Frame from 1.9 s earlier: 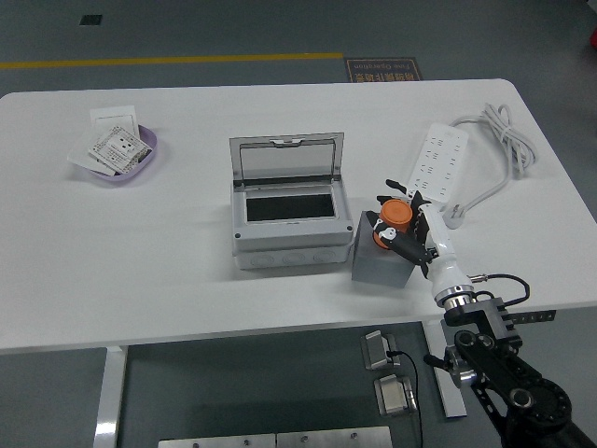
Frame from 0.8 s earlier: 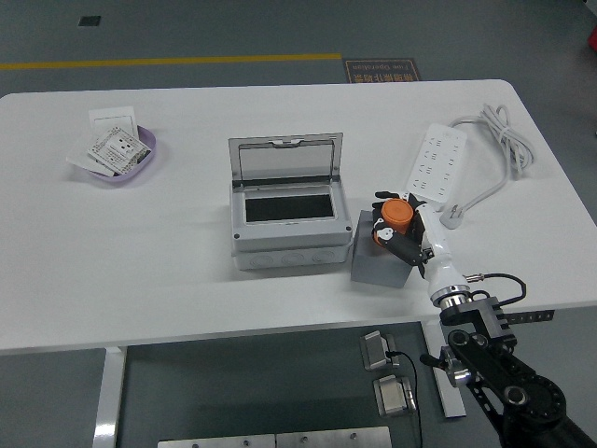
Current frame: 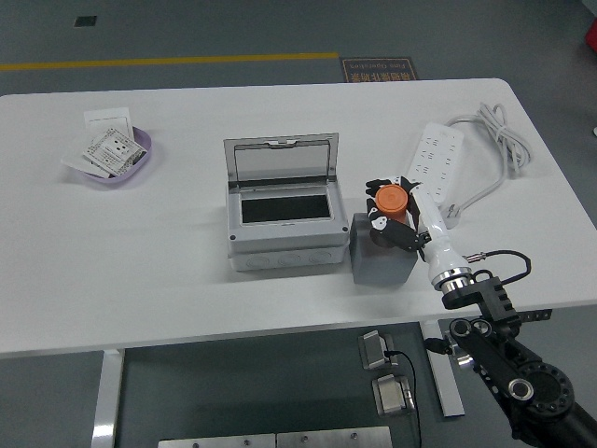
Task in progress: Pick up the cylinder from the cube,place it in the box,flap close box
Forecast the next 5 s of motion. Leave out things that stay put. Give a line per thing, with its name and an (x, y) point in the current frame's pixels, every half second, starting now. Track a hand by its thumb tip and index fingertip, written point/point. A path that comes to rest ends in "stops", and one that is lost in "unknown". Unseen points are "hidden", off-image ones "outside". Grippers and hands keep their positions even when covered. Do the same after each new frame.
orange cylinder: (392, 207) (368, 198) (324, 189) (298, 189) (296, 190) (298, 187) (305, 211) (303, 210) (294, 212) stops
white and black robot hand: (370, 206)/(367, 185) (341, 201)/(334, 186) (299, 201)/(292, 186) (275, 206)/(267, 191) (272, 208)/(265, 196) (275, 204)/(267, 193) (247, 209)/(258, 175) (242, 205)/(255, 167) (239, 183)/(252, 143) (261, 129)/(278, 91) (272, 133)/(290, 106)
human hand on the left: outside outside outside outside outside outside (26, 87)/(21, 91) (64, 88)/(55, 91) (161, 80)/(155, 87) (241, 99)/(234, 121) (265, 123)/(266, 152)
human hand on the right: outside outside outside outside outside outside outside (286, 30)/(292, 40) (273, 115)/(277, 136) (283, 125)/(289, 165) (284, 128)/(291, 171)

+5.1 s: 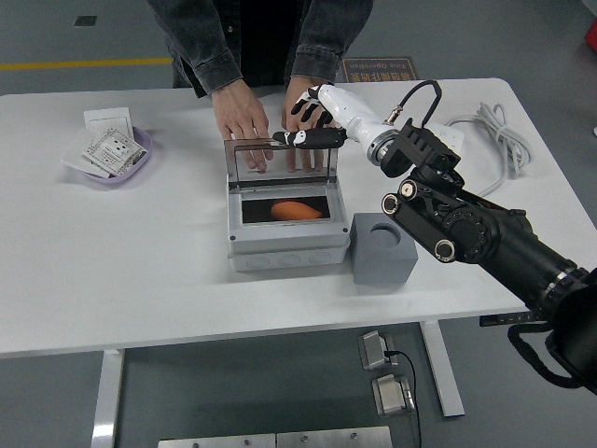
transparent hinged box lid: (282, 160) (282, 162) (282, 173) (283, 189) (285, 201) stops
white and black robot hand: (273, 136)/(292, 112) (262, 155)/(283, 132) (264, 176)/(279, 147) (265, 201)/(278, 171) (291, 195)/(305, 167) (356, 151)/(370, 130) (453, 132)/(448, 117) (469, 130)/(460, 111) (471, 120)/(464, 105) (475, 118)/(468, 105) (491, 123)/(482, 111)
human hand on the left: (267, 128)/(271, 158) (264, 129)/(267, 163) (264, 127)/(267, 163) (266, 118)/(269, 153) (238, 96)/(239, 122) (164, 69)/(156, 83) outside outside outside outside outside

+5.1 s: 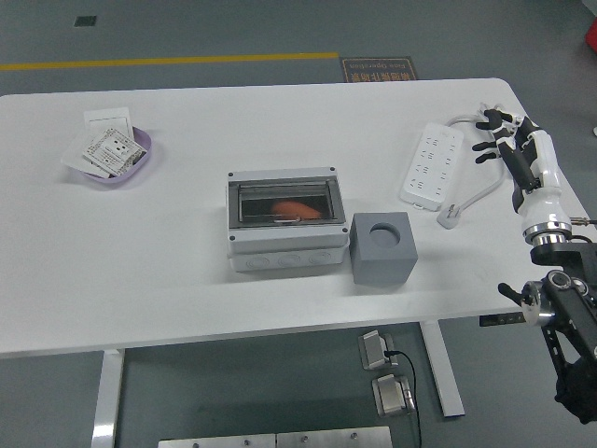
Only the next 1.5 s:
white and black robot hand: (495, 124)/(485, 113) (506, 126)/(494, 114) (509, 121)/(494, 109) (516, 118)/(505, 105)

